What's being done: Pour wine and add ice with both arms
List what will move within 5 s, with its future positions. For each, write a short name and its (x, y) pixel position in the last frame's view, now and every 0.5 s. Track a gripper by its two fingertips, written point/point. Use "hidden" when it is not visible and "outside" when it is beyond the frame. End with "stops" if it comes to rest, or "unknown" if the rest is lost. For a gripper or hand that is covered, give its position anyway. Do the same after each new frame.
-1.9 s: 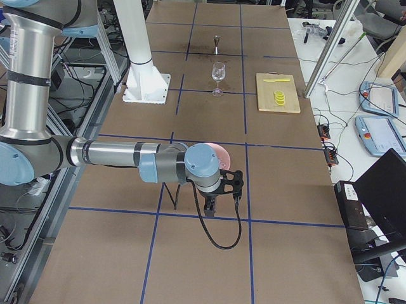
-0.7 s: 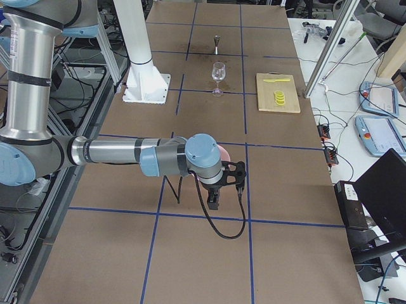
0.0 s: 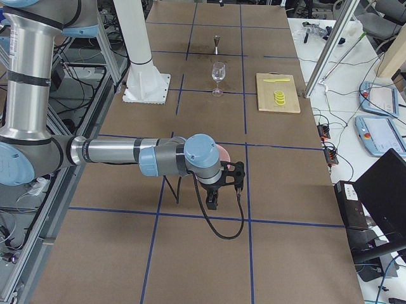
robot's left gripper: (222, 4)/(221, 7) (215, 17)/(216, 21) (208, 27)/(209, 31) (203, 32)/(204, 37) (205, 36)/(206, 42) (208, 41)/(209, 47) (211, 41)/(211, 48) (215, 42)/(216, 49) (218, 43)/(220, 49) stops
robot's right gripper: (217, 180)/(215, 203) (217, 178)/(215, 202) (218, 159)/(214, 181) (219, 141)/(215, 161) (221, 132)/(217, 150) (222, 129)/(218, 148) stops

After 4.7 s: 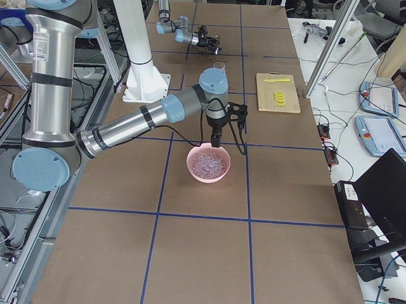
steel jigger: (216, 45) (216, 45) (216, 45) (217, 41) (217, 36) (219, 30) (224, 23) (227, 22) (229, 24) (229, 29) (228, 34)
robot's left gripper: (219, 43)/(220, 49) (219, 43)/(221, 49) (219, 43)/(221, 48) (220, 45)/(220, 47) (220, 40)/(220, 41) (222, 31)/(223, 32) (228, 25)/(228, 26) (233, 20)/(233, 21) (236, 26)/(236, 28) (235, 33)/(235, 35) (234, 36)/(234, 38)
robot's right gripper: (221, 127)/(218, 146) (221, 127)/(218, 146) (221, 127)/(217, 146) (221, 127)/(217, 146) (221, 127)/(217, 146) (219, 130)/(216, 148) (216, 130)/(214, 148) (216, 133)/(214, 151) (215, 138)/(213, 154) (215, 145)/(214, 160) (214, 149)/(213, 165)

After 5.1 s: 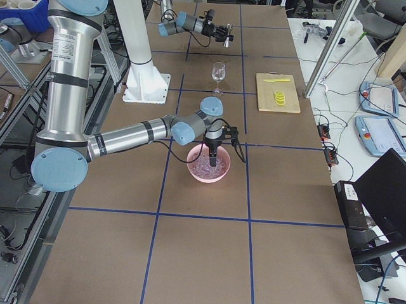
steel jigger: (228, 35) (223, 42) (218, 49) (217, 51) (217, 52) (217, 52) (218, 53) stops
robot's left gripper: (233, 38)/(233, 39) (226, 46)/(225, 48) (224, 52)/(223, 54) (223, 54)/(221, 56) (223, 55)/(222, 58) (225, 54)/(223, 57) (227, 54)/(225, 57) (227, 54)/(226, 57) (229, 53)/(227, 56) (229, 51)/(228, 54) (230, 50)/(228, 53)

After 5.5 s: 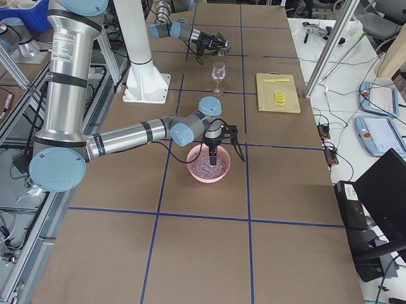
steel jigger: (221, 51) (221, 48) (222, 45) (222, 42) (222, 40) (221, 38) (221, 36) (220, 35) stops
clear ice cube: (213, 169) (213, 169) (213, 169) (213, 169) (213, 169) (213, 167) (213, 163) (213, 159) (216, 148) (219, 137) (222, 126)
robot's left gripper: (230, 48)/(229, 51) (231, 43)/(230, 46) (231, 40)/(229, 43) (231, 39)/(229, 42) (230, 36)/(229, 39) (230, 34)/(229, 37) (230, 33)/(229, 36) (229, 31)/(228, 34) (228, 28)/(227, 31) (227, 27)/(226, 30) (226, 32)/(226, 35)
robot's right gripper: (214, 148)/(214, 164) (213, 150)/(214, 166) (213, 153)/(213, 168) (213, 153)/(213, 168) (213, 154)/(212, 169) (212, 157)/(212, 169) (212, 161)/(212, 166) (212, 154)/(212, 159) (215, 143)/(215, 149) (219, 132)/(220, 138) (227, 119)/(227, 124)

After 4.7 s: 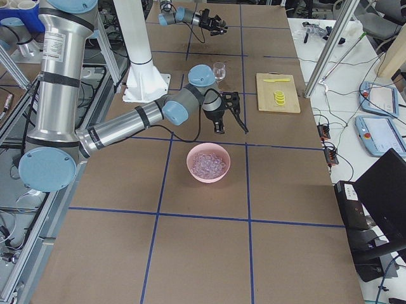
steel jigger: (219, 30) (220, 33) (220, 35) (221, 38) (221, 41) (221, 43) (221, 44) (220, 45) hidden hidden hidden
clear ice cube: (220, 133) (222, 122) (225, 111) (226, 100) (226, 91) (225, 85) (224, 82) (222, 79) (221, 75) (220, 70) (220, 66)
robot's left gripper: (227, 28)/(226, 31) (226, 34)/(226, 36) (225, 37)/(225, 38) (224, 41)/(225, 42) (224, 42)/(224, 44) (224, 44)/(224, 46) (224, 44)/(224, 46) (224, 43)/(224, 46) (224, 43)/(224, 46) (222, 42)/(221, 49) (217, 40)/(217, 47)
robot's right gripper: (222, 128)/(222, 133) (230, 112)/(230, 118) (234, 97)/(234, 104) (234, 91)/(233, 97) (233, 79)/(233, 85) (230, 73)/(230, 79) (228, 71)/(228, 77) (227, 68)/(227, 74) (225, 65)/(225, 71) (225, 63)/(225, 68) (225, 56)/(225, 62)

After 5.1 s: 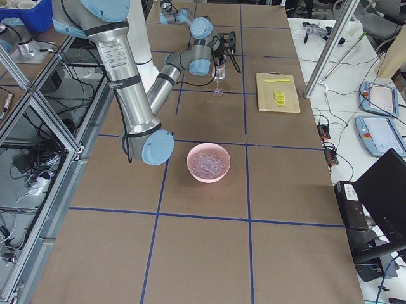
clear ice cube: (219, 65) (217, 64) (215, 63) (216, 63) (217, 64) (218, 65) (218, 71) (218, 76) stops
robot's left gripper: (216, 39)/(215, 46) (211, 36)/(209, 42) (204, 34)/(201, 40) (201, 31)/(198, 37) (200, 30)/(197, 35) (200, 28)/(197, 33) (204, 20)/(201, 25) (215, 9)/(211, 15) outside/(225, 6) outside/(238, 1) outside
robot's right gripper: (224, 55)/(224, 61) (218, 54)/(218, 59) (217, 55)/(217, 60) (218, 56)/(218, 60) (220, 57)/(220, 62) (220, 57)/(220, 64) (220, 53)/(220, 67) (223, 57)/(223, 71) (232, 71)/(234, 84) (242, 98)/(247, 110) (246, 127)/(255, 140)

